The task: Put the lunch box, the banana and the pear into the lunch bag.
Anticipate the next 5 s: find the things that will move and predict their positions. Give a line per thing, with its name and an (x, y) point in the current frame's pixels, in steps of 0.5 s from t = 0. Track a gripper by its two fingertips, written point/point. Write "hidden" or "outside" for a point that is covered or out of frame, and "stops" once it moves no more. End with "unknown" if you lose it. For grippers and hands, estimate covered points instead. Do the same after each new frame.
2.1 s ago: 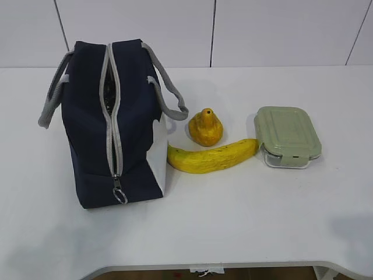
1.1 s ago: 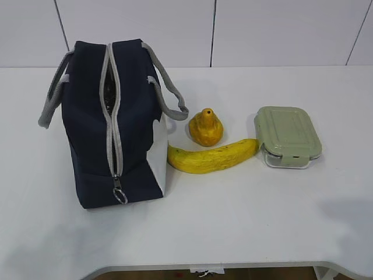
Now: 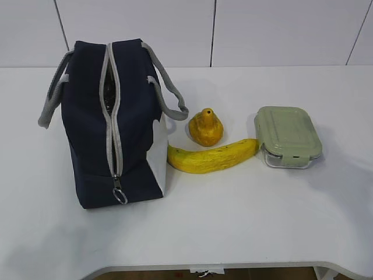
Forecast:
robot's right gripper: outside outside outside (366, 122)/outside (363, 109)/(372, 125) (326, 115)/(338, 129) (317, 124)/(328, 138) (304, 127)/(314, 141) (296, 127)/(306, 141) (297, 128)/(305, 139) (298, 128)/(304, 138)

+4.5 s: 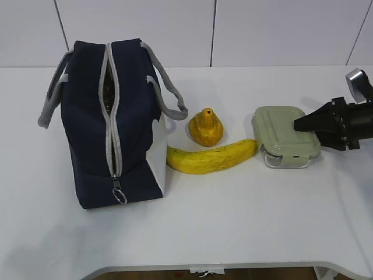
lunch box with green lid: (287, 136) (285, 135) (290, 133) (301, 129) (308, 101) (278, 75) (228, 52) (177, 30) (154, 40) (142, 62) (129, 85)
robot's left gripper: outside outside outside outside outside outside outside/(17, 72) (53, 83)/(73, 69) (73, 89)/(74, 89) (73, 91)/(74, 91) (81, 86)/(82, 85)
robot's right gripper: (297, 128)/(305, 139) (298, 128)/(304, 138) (301, 130)/(308, 142) (315, 122)/(325, 134) (326, 89)/(337, 103) (297, 59)/(305, 77) (233, 39)/(241, 61) outside/(203, 20) (160, 4)/(172, 27) (142, 63)/(155, 79) (137, 77)/(152, 87)

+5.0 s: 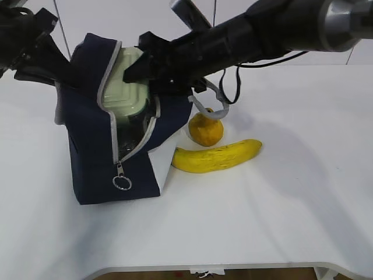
lunch box with green lid: (128, 87) (121, 116) (119, 125) (119, 131) (119, 134) (117, 135) (116, 135) stops
navy lunch bag: (120, 124) (114, 131) (113, 135) (113, 135) (113, 134) (112, 133) (110, 133) stops
robot's left gripper: (81, 85)/(82, 85) (76, 91)/(76, 90) (79, 109)/(79, 108) (79, 109)/(79, 109) (78, 110)/(79, 109) (76, 112)/(76, 111) (70, 115)/(71, 115) (64, 119)/(64, 119) (62, 122)/(63, 122) (59, 124)/(60, 124) (59, 124)/(59, 124)
robot's right gripper: (131, 77)/(146, 87) (120, 114)/(136, 122) (122, 124)/(137, 131) (121, 127)/(146, 135) (133, 74)/(161, 77) (158, 63)/(188, 63) (225, 89)/(247, 70) (239, 114)/(246, 87) (238, 151)/(237, 125) (237, 147)/(236, 123) (231, 151)/(229, 126)

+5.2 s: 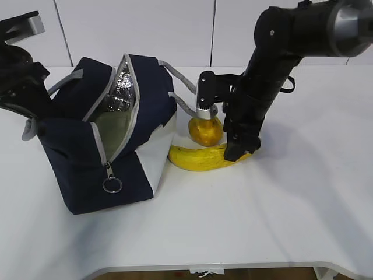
robot's right gripper: (231, 156)/(229, 132) (232, 163)/(229, 140) (233, 172)/(232, 149) (226, 171)/(230, 150) (226, 168)/(230, 152) (226, 166)/(229, 153) (223, 164)/(228, 149) (222, 169)/(228, 153) (222, 167)/(228, 151) (220, 172)/(227, 157) (221, 177)/(226, 168)

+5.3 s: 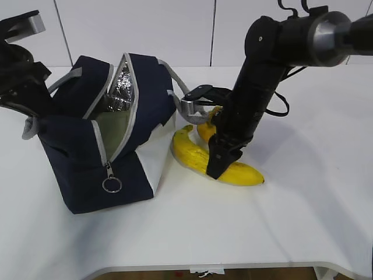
yellow banana: (214, 163) (218, 150) (231, 122) (258, 79) (219, 46) (163, 68) (117, 89) (118, 105) (111, 119) (105, 126) (99, 126)
navy lunch bag: (108, 134) (108, 134) (108, 133) (108, 133) (109, 132) (111, 131) (112, 129) (112, 127) (111, 126) (108, 126) (103, 128)
robot's left gripper: (59, 122)/(59, 122) (59, 122)/(59, 122) (59, 122)/(59, 122) (59, 122)/(59, 122) (70, 118)/(71, 118) (78, 110)/(78, 109) (71, 96)/(71, 95) (76, 82)/(76, 82) (77, 80)/(77, 80) (68, 88)/(69, 88) (56, 98)/(57, 98)
robot's right gripper: (214, 173)/(219, 165) (213, 164)/(220, 158) (222, 133)/(231, 126) (261, 90)/(272, 81) (194, 38)/(210, 42) (111, 44)/(126, 54) (109, 88)/(123, 92) (110, 104)/(123, 106) (107, 108)/(134, 109) (147, 70)/(176, 67) (192, 70)/(221, 60)

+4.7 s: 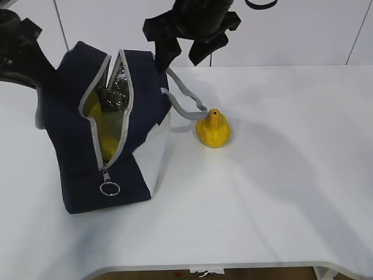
yellow pear: (213, 129) (213, 129) (213, 129) (213, 129) (213, 129) (213, 129) (213, 129) (214, 130) (220, 122) (224, 91) (223, 34)
robot's left gripper: (64, 91)/(65, 91) (50, 104)/(51, 104) (49, 105)/(49, 105) (48, 105)/(49, 105) (47, 106)/(48, 106) (46, 107)/(46, 107) (45, 107)/(46, 107) (45, 107)/(45, 107) (44, 107)/(45, 107) (44, 107)/(45, 107) (53, 103)/(53, 103)
robot's right gripper: (165, 66)/(193, 61) (209, 87)/(237, 75) (210, 109)/(236, 96) (213, 124)/(238, 111) (202, 120)/(226, 107) (205, 120)/(228, 106) (206, 120)/(226, 109) (208, 126)/(225, 117) (219, 127)/(231, 120) (222, 90)/(235, 83) (176, 22)/(193, 23)

